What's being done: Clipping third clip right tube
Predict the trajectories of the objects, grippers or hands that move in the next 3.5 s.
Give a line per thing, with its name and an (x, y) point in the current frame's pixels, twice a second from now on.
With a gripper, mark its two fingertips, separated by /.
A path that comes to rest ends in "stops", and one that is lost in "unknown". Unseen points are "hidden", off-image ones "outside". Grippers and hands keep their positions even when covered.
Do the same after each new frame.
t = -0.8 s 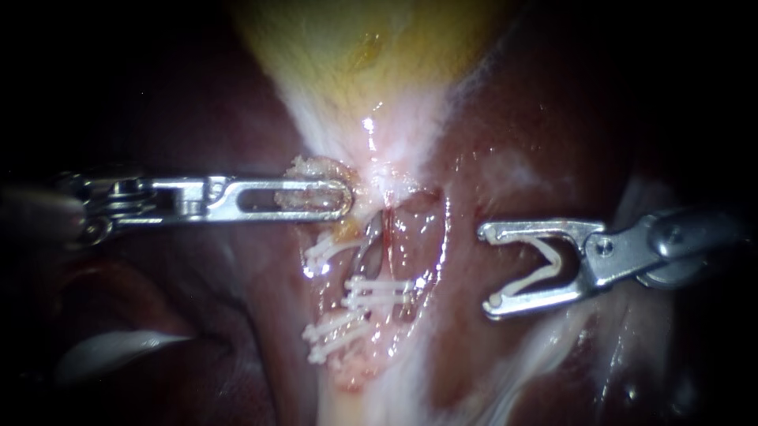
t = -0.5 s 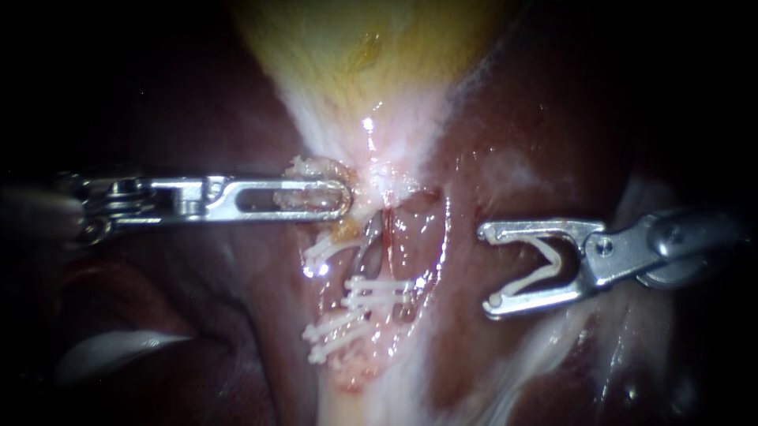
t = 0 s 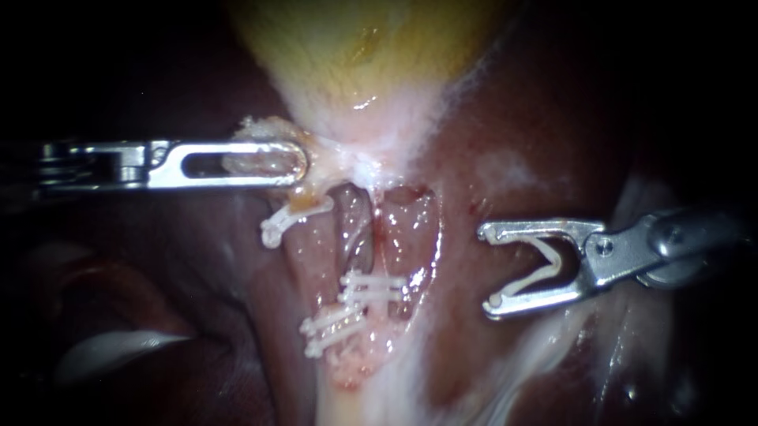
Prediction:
white surgical clip: (526, 265) (519, 263) (439, 248) (393, 241) (379, 239) (375, 239) (376, 232) (378, 224)
right gripper: (481, 231)/(484, 310) (471, 227)/(476, 306) (403, 221)/(397, 283) (363, 216)/(350, 269) (347, 217)/(338, 267) (334, 218)/(336, 270) (334, 217)/(336, 255) (336, 217)/(338, 234)

